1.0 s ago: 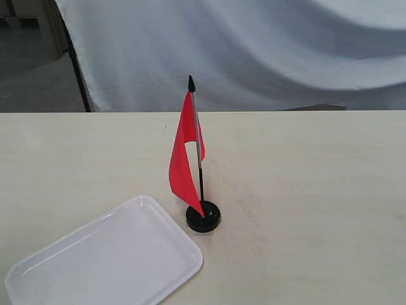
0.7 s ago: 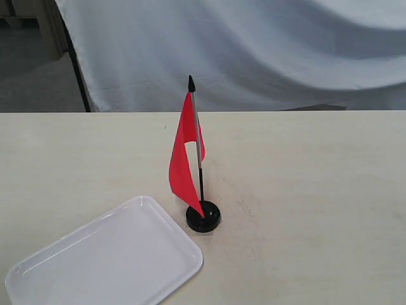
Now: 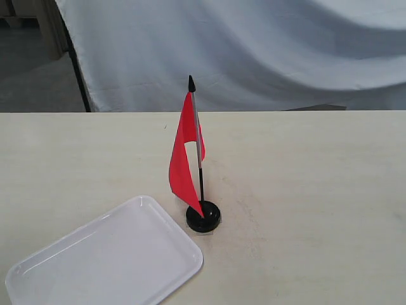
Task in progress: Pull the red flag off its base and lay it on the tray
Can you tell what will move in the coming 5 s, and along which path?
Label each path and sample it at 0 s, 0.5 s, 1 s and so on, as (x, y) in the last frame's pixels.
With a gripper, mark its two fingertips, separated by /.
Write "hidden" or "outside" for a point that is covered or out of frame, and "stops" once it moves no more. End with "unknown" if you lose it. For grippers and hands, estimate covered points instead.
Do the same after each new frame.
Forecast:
red flag with pole: (187, 151) (187, 151) (187, 151) (187, 151) (186, 151) (190, 132) (165, 148) (116, 227) (114, 253) (112, 261) (112, 261)
robot's right gripper: outside outside (308, 139)/(312, 139) (242, 181)/(269, 165) (188, 179)/(213, 151) (196, 160)/(197, 158) (194, 129)/(195, 126) (153, 198)/(152, 196) (132, 224)/(131, 222) (146, 250)/(132, 217) (158, 240)/(143, 202)

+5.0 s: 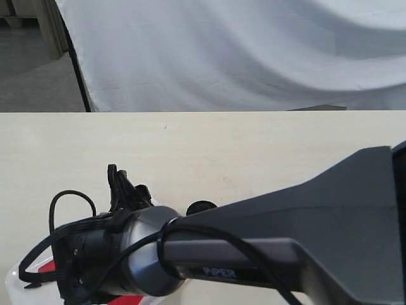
robot's right gripper: (158, 240)/(143, 202) (174, 186)/(174, 186) (303, 185)/(303, 185) outside outside outside outside outside outside stops

